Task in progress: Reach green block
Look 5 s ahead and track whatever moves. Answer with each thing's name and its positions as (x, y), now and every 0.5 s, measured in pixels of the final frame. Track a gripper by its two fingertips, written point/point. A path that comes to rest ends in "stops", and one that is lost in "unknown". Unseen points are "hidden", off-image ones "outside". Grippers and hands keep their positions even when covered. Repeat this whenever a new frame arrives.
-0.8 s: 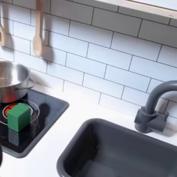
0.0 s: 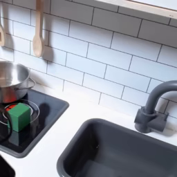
black robot gripper: outside outside (0, 134)/(5, 146) (0, 127)/(10, 138) (0, 115)/(20, 126) (0, 108)/(22, 118) (0, 106)/(18, 116) (1, 110)/(19, 120) (3, 116)/(26, 126) (4, 120)/(30, 130) (5, 123)/(30, 133)

